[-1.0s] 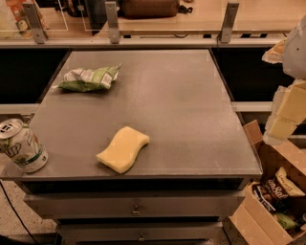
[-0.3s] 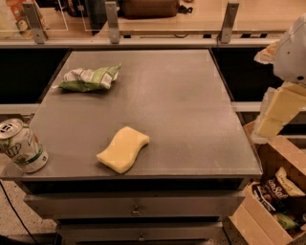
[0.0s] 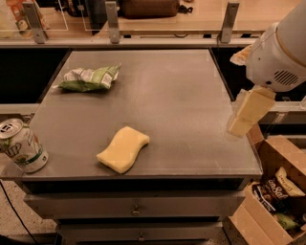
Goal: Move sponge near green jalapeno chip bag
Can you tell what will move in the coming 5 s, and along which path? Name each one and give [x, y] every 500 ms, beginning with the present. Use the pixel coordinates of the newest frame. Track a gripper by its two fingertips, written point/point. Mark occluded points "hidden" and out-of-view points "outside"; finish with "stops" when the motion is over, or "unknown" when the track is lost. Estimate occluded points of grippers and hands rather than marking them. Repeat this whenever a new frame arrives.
yellow sponge: [123, 149] [123, 149] [123, 149] [123, 149] [123, 149] [123, 149] [123, 150] [122, 149] [121, 147] [123, 144] [126, 130]
robot gripper: [231, 137]/[231, 60] [198, 140]/[198, 68] [175, 146]/[173, 77] [159, 155]/[153, 87] [147, 166]/[136, 99] [137, 176]/[123, 110] [131, 172]/[120, 121] [125, 166]/[117, 130] [124, 162]/[116, 134] [126, 159]/[118, 130] [130, 145]/[122, 116]

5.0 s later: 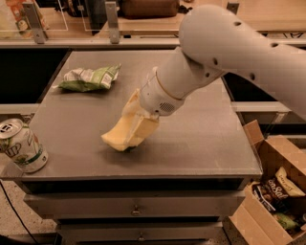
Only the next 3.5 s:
yellow sponge: [126, 130] [135, 112] [143, 97] [137, 90] [128, 84] [123, 84] stops
green jalapeno chip bag: [89, 79] [89, 79] [89, 79] [89, 79] [89, 79] [84, 78] stops
robot gripper: [130, 145]/[122, 116] [138, 125]/[133, 99] [145, 107]/[142, 85] [140, 101]/[138, 79] [131, 94]/[129, 74] [123, 96]/[124, 63] [123, 99]/[126, 58] [126, 101]/[129, 57]

